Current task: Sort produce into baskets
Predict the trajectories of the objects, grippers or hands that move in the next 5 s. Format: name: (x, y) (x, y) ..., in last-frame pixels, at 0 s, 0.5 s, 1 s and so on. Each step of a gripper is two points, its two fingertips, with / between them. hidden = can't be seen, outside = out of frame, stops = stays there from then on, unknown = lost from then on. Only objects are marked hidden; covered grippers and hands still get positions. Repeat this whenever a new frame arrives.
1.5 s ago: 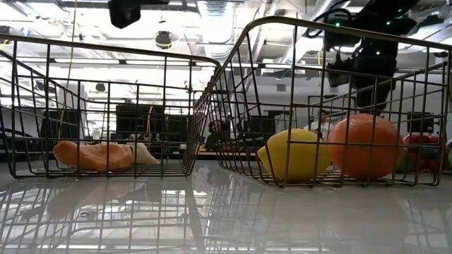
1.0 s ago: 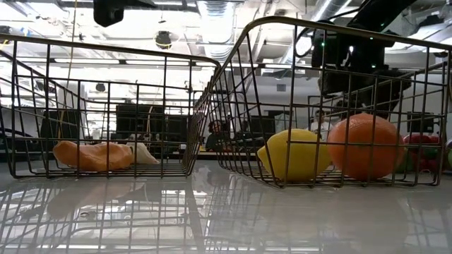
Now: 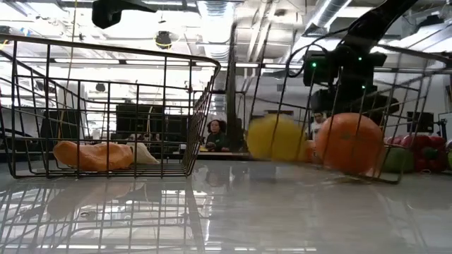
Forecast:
wire basket: (332, 99) (325, 105) (318, 111) (315, 113) (315, 113) (315, 113) (315, 113) (310, 113) (301, 114) stops
wire basket: (103, 107) (100, 108) (96, 108) (95, 109) (95, 109) (95, 109) (95, 109) (93, 109) stops
yellow lemon: (276, 139) (288, 146) (300, 153) (305, 155) (305, 155) (305, 155) (305, 155) (291, 156) (258, 155) stops
orange: (350, 143) (352, 145) (354, 147) (355, 147) (355, 147) (355, 147) (355, 147) (346, 147) (326, 147) stops
orange sweet potato: (93, 156) (89, 156) (85, 155) (83, 155) (83, 155) (83, 155) (83, 155) (82, 155) stops
yellow lemon: hidden hidden (314, 54) (292, 122) (279, 151) (274, 154) (273, 154) (273, 154) hidden hidden hidden
robot's left gripper: (156, 10)/outside (158, 16)/outside (159, 35)/(166, 15) (161, 40)/(166, 19) (150, 49)/(153, 29) (147, 50)/(149, 30) stops
robot's right gripper: (356, 158)/(343, 160) (353, 127)/(344, 131) (330, 63)/(328, 76) (309, 60)/(313, 83) (357, 67)/(366, 83) (409, 74)/(418, 85) (409, 91)/(419, 95) (389, 86)/(403, 97) (399, 93)/(414, 100) (421, 124)/outside (421, 133)/(448, 144)

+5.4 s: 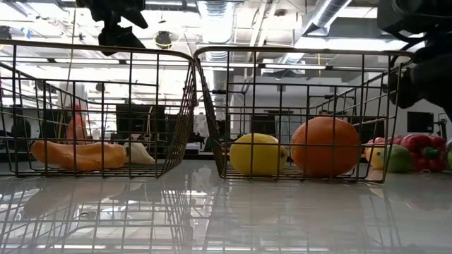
green lime: (451, 157) (450, 156) (376, 62) (330, 113) (292, 155) stops
green lime: (397, 159) (397, 159) (397, 159) (397, 159) (397, 159) (397, 159) (398, 154) (405, 134) (345, 55) (256, 128) (236, 155)
robot's right gripper: outside outside (365, 69)/(379, 85) (302, 44)/(314, 70) (362, 85)/(381, 97) (386, 128)/(407, 130) (398, 161)/(413, 160) (404, 155)/(416, 157) (332, 43)/(345, 63) (286, 43)/(306, 78) (358, 93)/(375, 99)

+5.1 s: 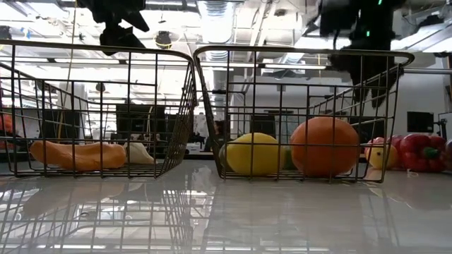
yellow pear: (382, 155) (382, 155) (384, 156) (387, 156) (390, 157) (378, 133) (326, 81) (295, 92) (299, 147) (298, 152) (298, 152)
red bell pepper: (424, 153) (424, 153) (429, 153) (430, 153) stops
robot's left gripper: (146, 51)/(148, 32) (146, 52)/(148, 33) (145, 51)/(147, 31) (145, 51)/(147, 31) (146, 51)/(147, 31) (144, 52)/(145, 32) (145, 53)/(146, 35) (147, 53)/(148, 35) (147, 51)/(146, 32) (152, 54)/(154, 39) (152, 57)/(154, 44)
robot's right gripper: (362, 105)/(379, 109) (375, 147)/(391, 146) (373, 154)/(389, 153) (353, 102)/(369, 108) (384, 152)/(397, 153) (381, 149)/(393, 152) (303, 53)/(313, 74) (283, 53)/(299, 84) (300, 109)/(326, 116) (308, 152)/(333, 151) (312, 161)/(331, 159)

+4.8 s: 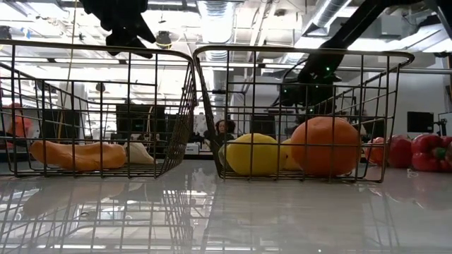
brown potato: hidden hidden hidden hidden hidden hidden hidden (252, 80) (211, 37) (172, 56) (128, 118)
robot's left gripper: (151, 57)/(154, 43) (152, 57)/(153, 45) (151, 58)/(150, 47) (150, 58)/(151, 45) (154, 57)/(159, 46) (153, 58)/(160, 46) (154, 57)/(160, 46) (154, 56)/(159, 46) (149, 26)/(152, 10) (146, 16)/outside (145, 17)/outside
robot's right gripper: (312, 163)/(334, 161) (313, 147)/(326, 146) (308, 124)/(319, 126) (295, 125)/(313, 127) (297, 131)/(309, 135) (308, 154)/(320, 156) (317, 150)/(328, 153) (249, 87)/(259, 98) (185, 15)/(196, 39) outside/(179, 4) outside/(196, 29)

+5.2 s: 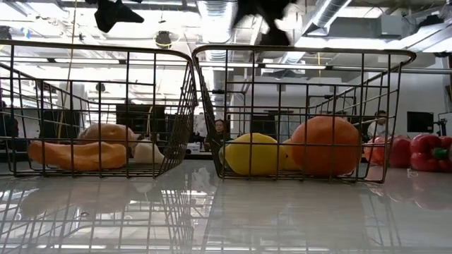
wire basket: (301, 114) (301, 114) (301, 114) (301, 114) (299, 112) (295, 107) (289, 105) (271, 111) (246, 111) stops
wire basket: (90, 109) (90, 109) (90, 109) (90, 109) (89, 109) (87, 109) (84, 109) (79, 109) (74, 109) stops
yellow lemon: (254, 154) (254, 154) (254, 154) (254, 154) (251, 152) (245, 148) (240, 146) (234, 153) (208, 154) stops
orange: (326, 147) (326, 147) (326, 147) (326, 147) (322, 146) (316, 144) (311, 144) (304, 145) (278, 145) stops
orange sweet potato: (78, 155) (78, 155) (78, 155) (78, 155) (75, 155) (70, 155) (64, 155) (55, 155) (41, 156) stops
white garlic bulb: (147, 152) (147, 152) (147, 152) (147, 152) (145, 152) (142, 152) (138, 152) (130, 152) (124, 152) stops
green lime: (235, 156) (235, 156) (235, 156) (235, 156) (231, 154) (224, 150) (219, 148) (212, 154) (192, 155) stops
yellow pear: (298, 152) (298, 152) (298, 152) (298, 152) (294, 152) (287, 151) (281, 151) (275, 152) (253, 153) stops
brown potato: (107, 140) (104, 140) (103, 140) (103, 140) (101, 140) (97, 140) (93, 140) (89, 140) (81, 140) stops
robot's left gripper: (143, 20)/(142, 2) (142, 23)/(140, 6) (142, 24)/(141, 8) (142, 27)/(143, 13) (141, 28)/(142, 14) (138, 31)/(139, 18) stops
robot's right gripper: (229, 35)/(249, 59) (348, 72)/(363, 80) (450, 91)/outside outside outside outside outside outside outside/(440, 129) (449, 109)/(438, 112) outside

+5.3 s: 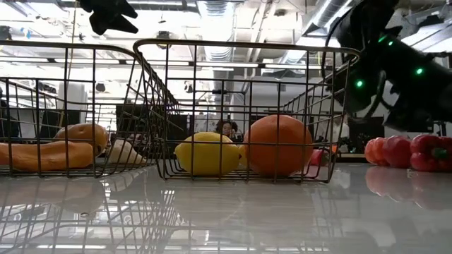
dark avocado: hidden hidden hidden (399, 114) (330, 83) (262, 53) (230, 121) (226, 140) stops
robot's left gripper: (137, 31)/(137, 18) (136, 33)/(135, 20) (135, 34)/(134, 21) (135, 33)/(134, 20) (134, 28)/(130, 11) (133, 26)/(128, 8) (133, 26)/(128, 8) (134, 30)/(131, 14) (139, 35)/(141, 22) (142, 34)/(146, 23) (143, 31)/(147, 18)
robot's right gripper: outside outside outside (394, 112)/(409, 114) (266, 26)/(282, 56) (228, 17)/(244, 54) (237, 38)/(259, 73) (276, 98)/(304, 111) (298, 142)/(321, 144) (307, 162)/(323, 161) (306, 157)/(315, 157)

